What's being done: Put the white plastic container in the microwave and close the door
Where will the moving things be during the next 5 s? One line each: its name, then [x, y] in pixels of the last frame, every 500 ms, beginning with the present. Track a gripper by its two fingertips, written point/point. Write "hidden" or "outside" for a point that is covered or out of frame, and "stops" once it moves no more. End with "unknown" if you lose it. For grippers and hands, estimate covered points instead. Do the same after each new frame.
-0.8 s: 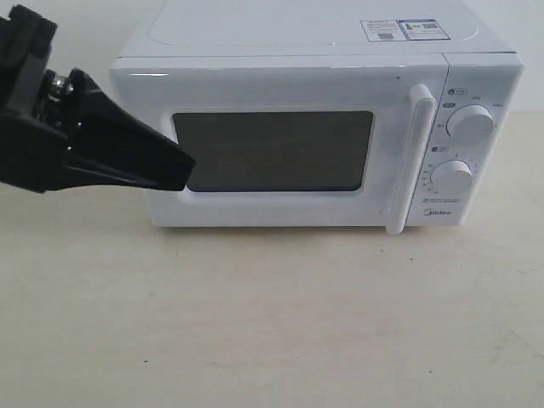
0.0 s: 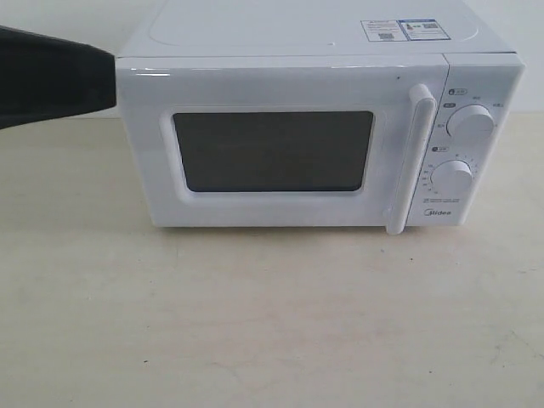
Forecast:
robot's left gripper: [110, 69]/[112, 71] outside outside outside outside outside stops

